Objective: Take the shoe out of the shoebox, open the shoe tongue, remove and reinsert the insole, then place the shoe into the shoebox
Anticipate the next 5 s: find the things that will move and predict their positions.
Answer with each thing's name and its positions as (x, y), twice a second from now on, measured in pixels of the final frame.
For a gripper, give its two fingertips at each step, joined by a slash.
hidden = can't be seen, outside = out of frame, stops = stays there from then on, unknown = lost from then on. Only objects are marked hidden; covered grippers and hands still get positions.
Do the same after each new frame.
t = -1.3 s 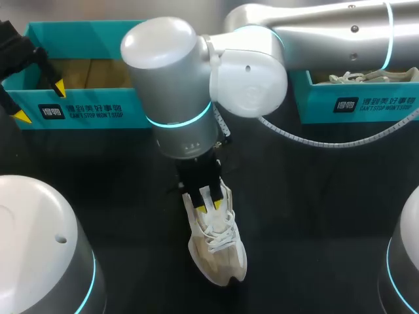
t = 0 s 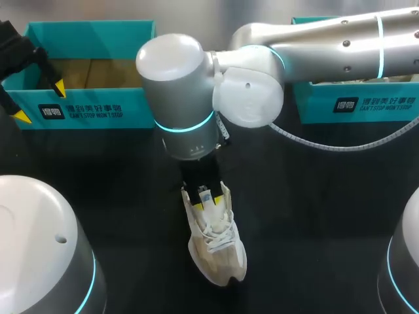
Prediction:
beige and white sneaker: (215, 226) (215, 226) (215, 226) (215, 226) (215, 226) (215, 226) (215, 226) (215, 226) (214, 224) (213, 216) (218, 188)
robot's right gripper: (200, 203)/(211, 199) (193, 194)/(212, 178) (186, 191)/(203, 155) (190, 187)/(189, 151) (187, 177)/(181, 143) (198, 174)/(191, 143) (203, 175)/(196, 146) (200, 177)/(195, 148) (201, 174)/(198, 159) (202, 167)/(201, 162) (215, 131)/(214, 126)

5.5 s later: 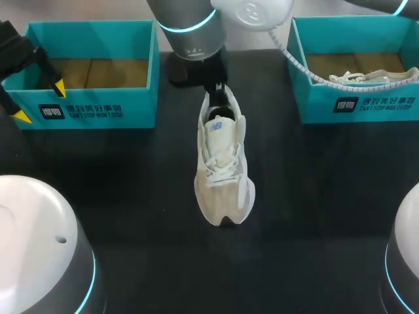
beige and white sneaker: (224, 159) (240, 134) (276, 81) (297, 60) (323, 34) (335, 20) (368, 12) (373, 8) (359, 7) (351, 5) (357, 5)
robot's right gripper: (224, 100)/(224, 94) (242, 76)/(242, 70) (281, 29)/(281, 24) (285, 26)/(285, 20) outside outside outside outside outside outside outside

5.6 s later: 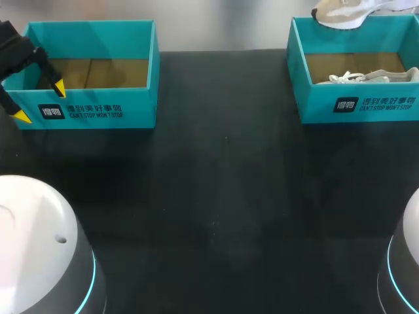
beige and white sneaker: (363, 4) (368, 9) (369, 12) (368, 21) (366, 29) (365, 34) (365, 40) (363, 47) (361, 51) (358, 53) (357, 57)
robot's right gripper: outside outside outside outside outside (417, 25)/outside (414, 33)/outside (412, 43)/(418, 42) (407, 46)/(412, 45) (402, 47)/(408, 47) (400, 52)/(405, 52)

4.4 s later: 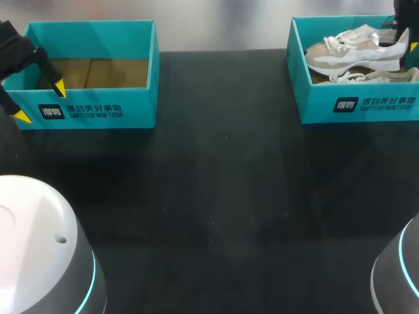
robot's left gripper: (59, 93)/(29, 117) (59, 93)/(29, 117) (59, 93)/(29, 117) (59, 93)/(29, 117) (59, 93)/(29, 117) (59, 93)/(29, 117) (59, 93)/(29, 117) (59, 92)/(29, 116) (39, 71)/(21, 95) (31, 71)/(33, 94) (22, 73)/(42, 86)
robot's right gripper: (403, 46)/(409, 46) (400, 51)/(406, 51) (402, 56)/(407, 55) (399, 57)/(404, 56) (398, 60)/(404, 59) (386, 57)/(413, 55) (386, 49)/(416, 47) (385, 47)/(417, 46) (382, 54)/(416, 55) (380, 64)/(415, 65) (377, 72)/(412, 72)

